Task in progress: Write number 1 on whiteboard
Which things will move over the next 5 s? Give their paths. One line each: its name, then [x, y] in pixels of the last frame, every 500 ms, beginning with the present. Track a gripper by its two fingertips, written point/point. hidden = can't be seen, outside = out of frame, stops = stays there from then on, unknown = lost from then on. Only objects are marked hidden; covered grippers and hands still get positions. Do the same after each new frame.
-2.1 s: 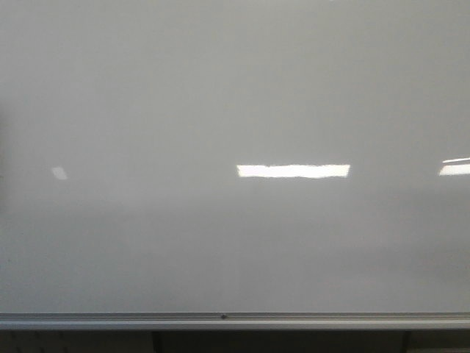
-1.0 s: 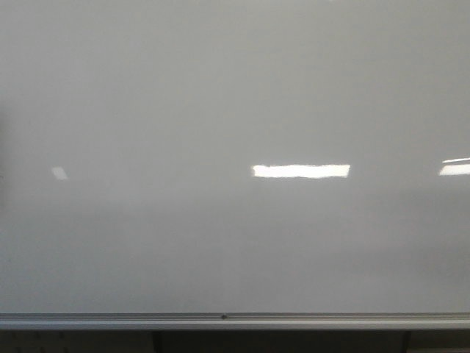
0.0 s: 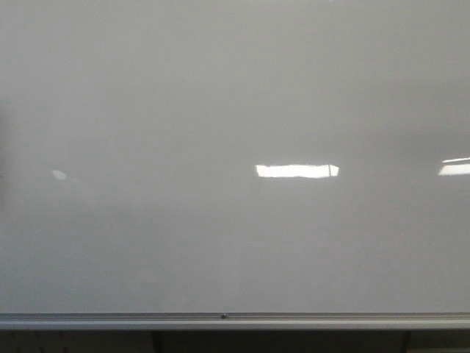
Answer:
black-tipped whiteboard marker wrapped in tape: hidden hidden hidden hidden hidden hidden hidden hidden [147, 90] [151, 81] [159, 68]
left gripper: outside outside outside outside outside outside outside outside [134, 132]/[128, 144] [140, 123]/[133, 136] [149, 107]/[141, 123]
right gripper: outside outside outside outside outside outside outside outside [404, 1]/[417, 24] [364, 1]/[376, 20] [300, 1]/[310, 13]

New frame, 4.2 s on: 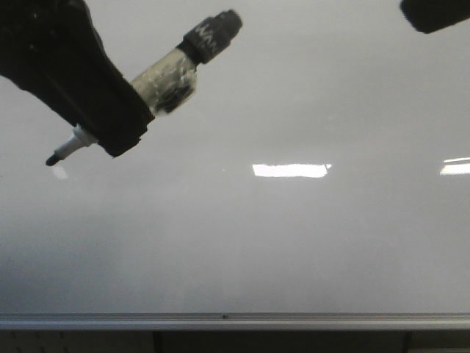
black-tipped whiteboard marker wrapped in tape: [147, 90] [154, 77] [162, 63] [169, 50] [172, 53] [175, 56] [282, 29] [376, 1] [373, 1] [365, 1] [346, 1]
left gripper: [134, 132]/[128, 144] [143, 117]/[136, 131] [152, 101]/[144, 119] [162, 85]/[153, 106] [164, 80]/[156, 103] [167, 74]/[159, 100] [176, 66]/[164, 97] [142, 19]/[137, 31] outside outside outside
right gripper: [404, 1]/[417, 24] [340, 1]/[352, 17] [276, 0]/[286, 11] [212, 0]/[221, 4] [210, 0]/[222, 10] [209, 0]/[224, 16] [307, 0]/[317, 3] outside outside outside outside

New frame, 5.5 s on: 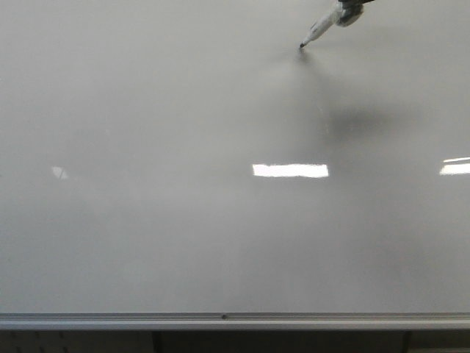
black-tipped whiteboard marker wrapped in tape: [338, 13] [336, 18] [340, 74] [335, 59] [292, 14] [268, 0] [268, 0] [268, 0] [199, 3] [84, 9] [1, 5]
left gripper: outside outside outside outside outside outside outside [260, 0]/[245, 15] [194, 17]/[182, 30] [86, 45]/[76, 56] [1, 40]/[0, 51]
right gripper: [338, 0]/[345, 0] [335, 1]/[341, 2] [338, 21]/[345, 57] [336, 11]/[345, 38] outside outside outside outside outside outside outside

